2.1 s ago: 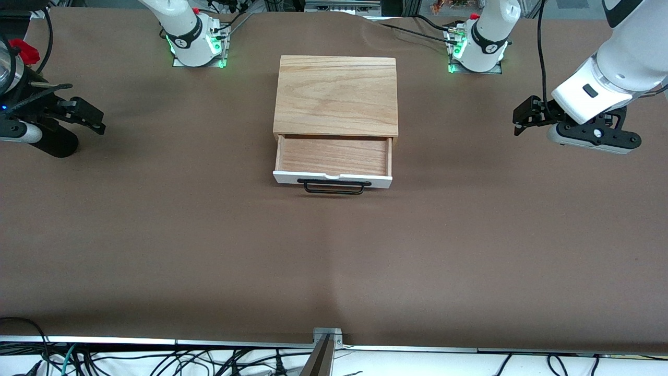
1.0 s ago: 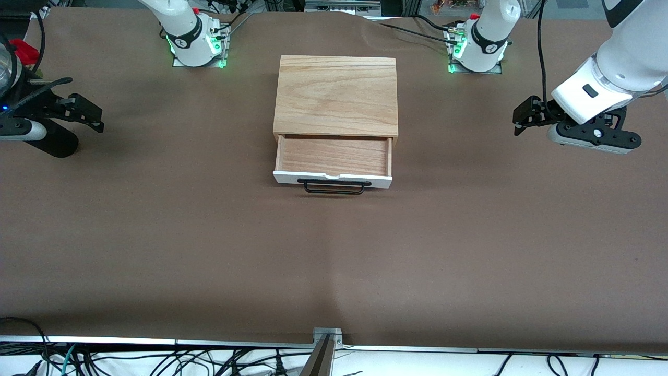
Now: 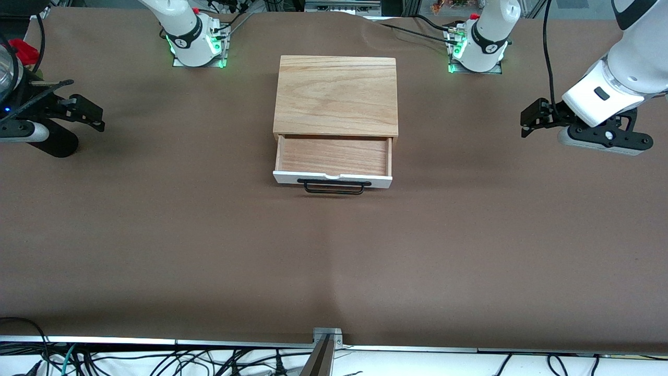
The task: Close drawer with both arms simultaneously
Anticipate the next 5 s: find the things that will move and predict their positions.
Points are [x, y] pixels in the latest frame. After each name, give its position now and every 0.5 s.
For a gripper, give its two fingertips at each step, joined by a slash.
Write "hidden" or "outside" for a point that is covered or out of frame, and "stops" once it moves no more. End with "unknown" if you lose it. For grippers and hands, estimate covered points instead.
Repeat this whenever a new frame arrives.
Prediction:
robot's left gripper: [523, 134]/[566, 141] [523, 134]/[566, 141] [523, 134]/[565, 141] [522, 133]/[564, 141] [522, 133]/[564, 141] [516, 132]/[559, 140] [516, 132]/[559, 140] [513, 132]/[555, 140] [482, 130]/[521, 141] [443, 136]/[474, 149] [397, 173]/[424, 183]
robot's right gripper: [58, 129]/[101, 128] [58, 128]/[101, 127] [58, 128]/[102, 127] [59, 128]/[102, 127] [59, 128]/[102, 127] [59, 128]/[102, 127] [62, 128]/[105, 127] [71, 130]/[112, 128] [106, 140]/[145, 135] [175, 162]/[208, 152] [239, 181]/[265, 172]

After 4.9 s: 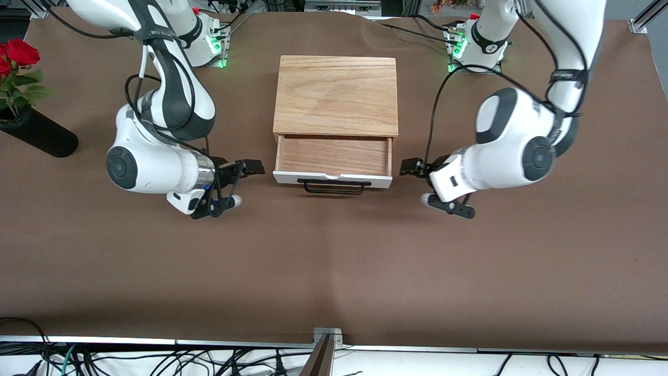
white-fronted wooden drawer: [333, 163] [333, 163] [333, 163] [333, 163] [333, 159] [333, 152] [334, 144] stops
robot's left gripper: [402, 171]/[429, 181] [381, 186]/[408, 197] [369, 185]/[396, 195] [368, 184]/[394, 195] [368, 182]/[394, 192] [373, 166]/[398, 176] [378, 153]/[403, 163] [383, 144]/[408, 154] [385, 144]/[410, 155] [400, 167]/[427, 178] [461, 195]/[494, 204]
robot's right gripper: [235, 180]/[261, 171] [253, 195]/[277, 190] [269, 197]/[292, 191] [274, 188]/[296, 182] [274, 182]/[296, 176] [275, 169]/[296, 162] [274, 153]/[294, 146] [272, 146]/[292, 140] [265, 149]/[285, 144] [233, 174]/[255, 168] [156, 185]/[188, 173]

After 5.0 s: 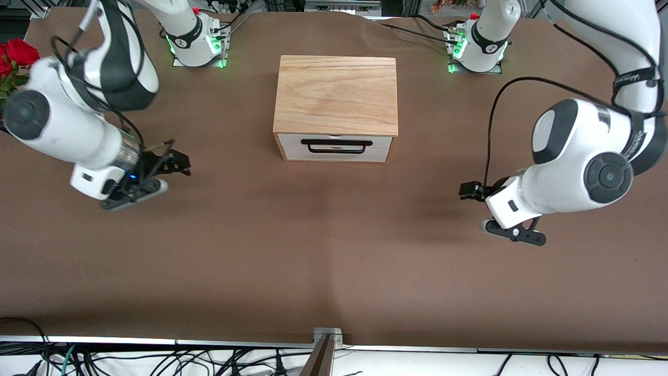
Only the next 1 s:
robot's left gripper: [463, 195]/[496, 204] [526, 175]/[568, 181] [542, 143]/[584, 146]
robot's right gripper: [152, 185]/[184, 172] [108, 163]/[143, 147] [83, 138]/[123, 128]

